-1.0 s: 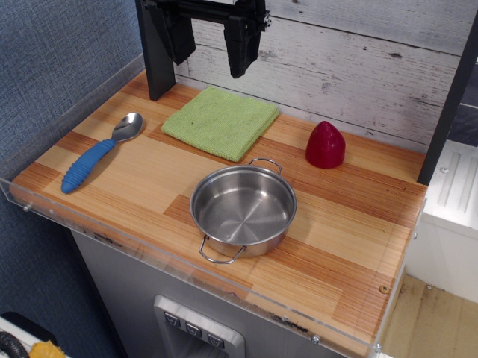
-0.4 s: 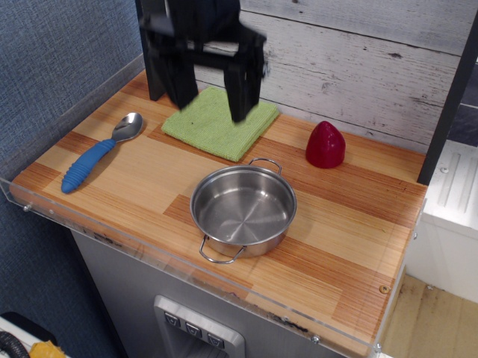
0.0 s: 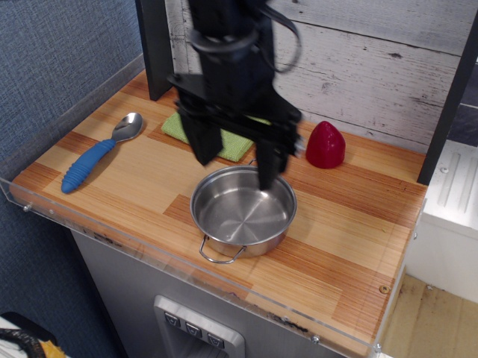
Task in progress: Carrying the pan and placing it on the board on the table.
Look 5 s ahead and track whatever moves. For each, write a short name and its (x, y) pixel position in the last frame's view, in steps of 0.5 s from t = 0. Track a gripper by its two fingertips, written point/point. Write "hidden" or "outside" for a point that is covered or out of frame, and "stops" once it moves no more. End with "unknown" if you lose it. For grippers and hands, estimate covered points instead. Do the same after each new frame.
steel pan: (243, 211) (243, 211) (243, 211) (243, 212) (235, 204) (202, 128) (178, 96) (195, 103) (202, 111) (204, 109) (209, 113)
black gripper: (206, 163)/(266, 189) (233, 197)/(290, 227) (248, 227)/(301, 260) (259, 239)/(287, 262) (268, 230)/(282, 241) (240, 147)/(254, 156) (214, 114)/(224, 121) (227, 118)/(238, 124) (234, 122)/(244, 128) (231, 117)/(247, 123) (222, 102)/(258, 105)

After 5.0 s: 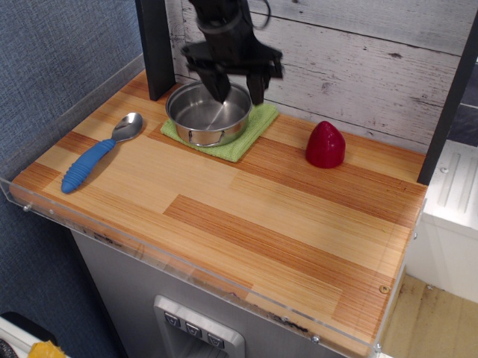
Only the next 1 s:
black gripper: (222, 102)/(258, 105) (208, 106)/(255, 116) (197, 123)/(251, 141)

